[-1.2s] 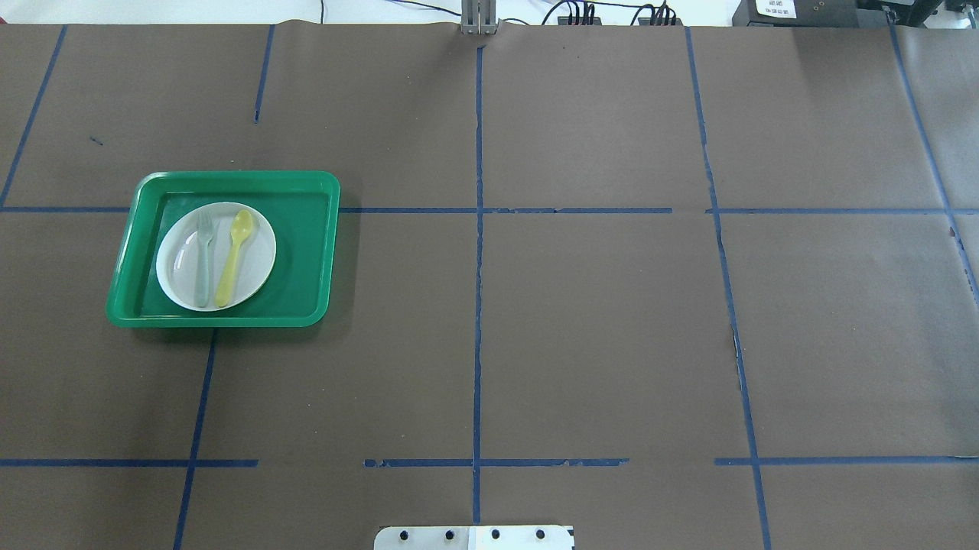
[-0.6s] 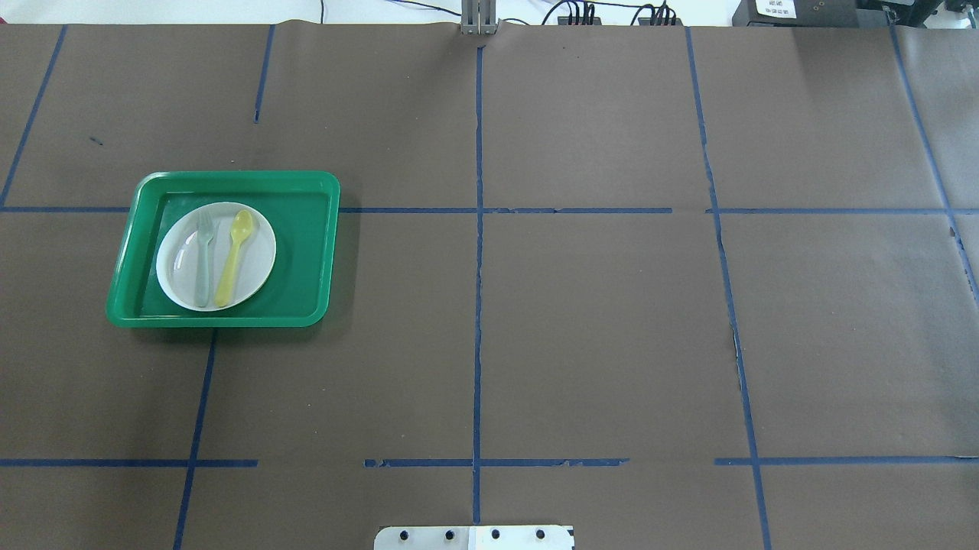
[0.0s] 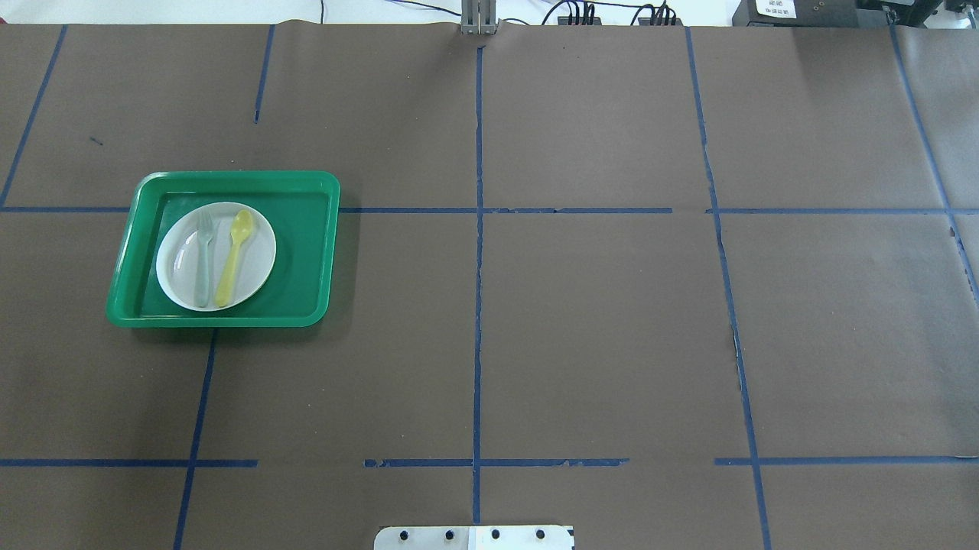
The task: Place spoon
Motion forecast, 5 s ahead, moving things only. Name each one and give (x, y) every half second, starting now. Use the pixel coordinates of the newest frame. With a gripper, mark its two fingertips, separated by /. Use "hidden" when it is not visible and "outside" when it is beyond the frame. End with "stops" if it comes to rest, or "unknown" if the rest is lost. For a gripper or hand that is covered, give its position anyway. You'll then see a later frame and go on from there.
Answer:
yellow plastic spoon: (234, 255) (234, 255) (234, 255) (234, 255) (234, 255) (234, 255) (234, 255) (234, 255) (233, 254) (233, 247) (254, 226)
robot's left gripper: outside outside (36, 208)/(93, 217) (146, 231)/(199, 238) (196, 243)/(240, 250) (214, 248)/(242, 253) (217, 251)/(238, 255) (219, 255)/(241, 259) (225, 257)/(237, 259) (222, 249)/(231, 250) (248, 229)/(258, 228)

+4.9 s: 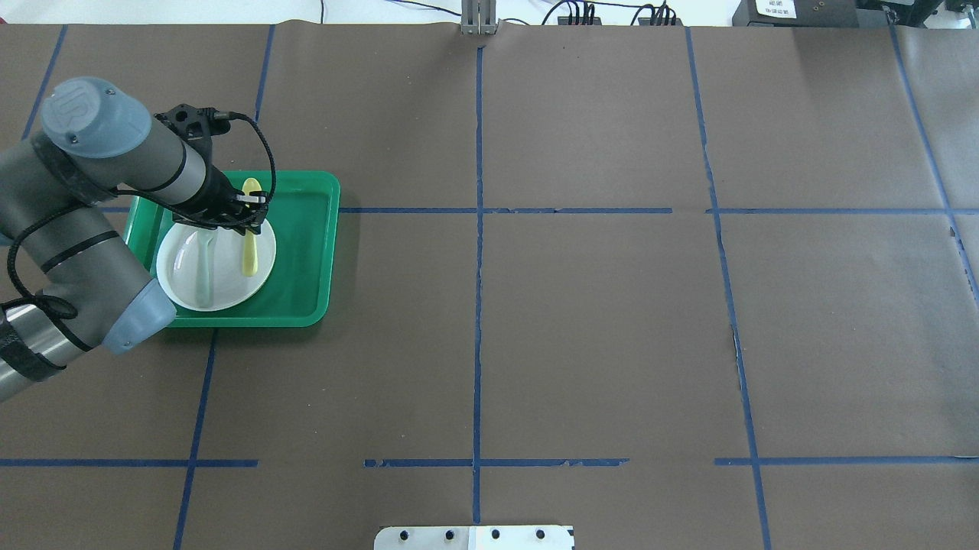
yellow plastic spoon: (251, 226) (285, 243) (297, 254) stops
robot's left gripper: (244, 230)/(253, 229) (286, 247)/(295, 246) (291, 257)/(301, 256) (272, 246)/(317, 242) (240, 208)/(298, 201) (73, 179)/(137, 184) outside outside outside outside outside

